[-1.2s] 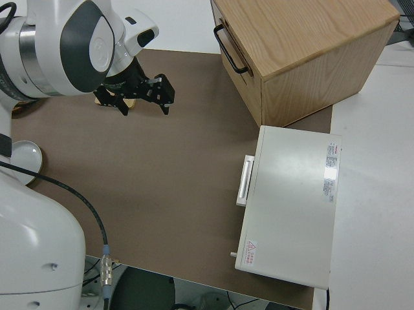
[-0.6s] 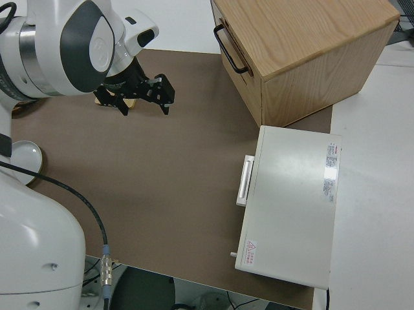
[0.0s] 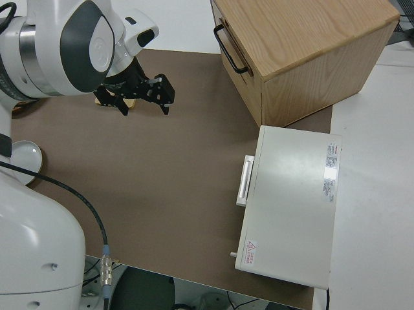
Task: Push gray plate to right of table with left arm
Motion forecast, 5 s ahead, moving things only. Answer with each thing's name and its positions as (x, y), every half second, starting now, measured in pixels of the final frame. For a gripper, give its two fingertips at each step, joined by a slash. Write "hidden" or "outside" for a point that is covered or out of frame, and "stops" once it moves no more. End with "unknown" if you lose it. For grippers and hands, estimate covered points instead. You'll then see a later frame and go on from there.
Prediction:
gray plate: (21, 164) (21, 164) (21, 164) (21, 164) (21, 164) (21, 164) (21, 164) (22, 162) (22, 161) (26, 161) (47, 165)

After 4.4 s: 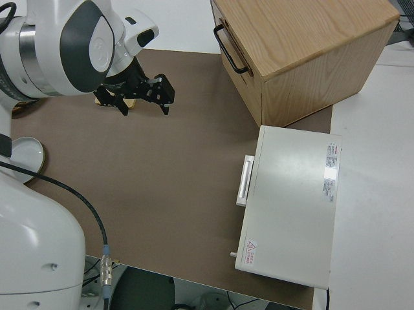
gray plate: (22, 161) (43, 164) (64, 167) (84, 170) (98, 171) (113, 172) stops
left black gripper: outside outside outside (64, 172)/(63, 177) (80, 172)/(78, 178) (95, 173)/(93, 179) (96, 167)/(85, 174) (93, 160)/(71, 168) (77, 146)/(49, 153) (43, 122)/(14, 127) outside

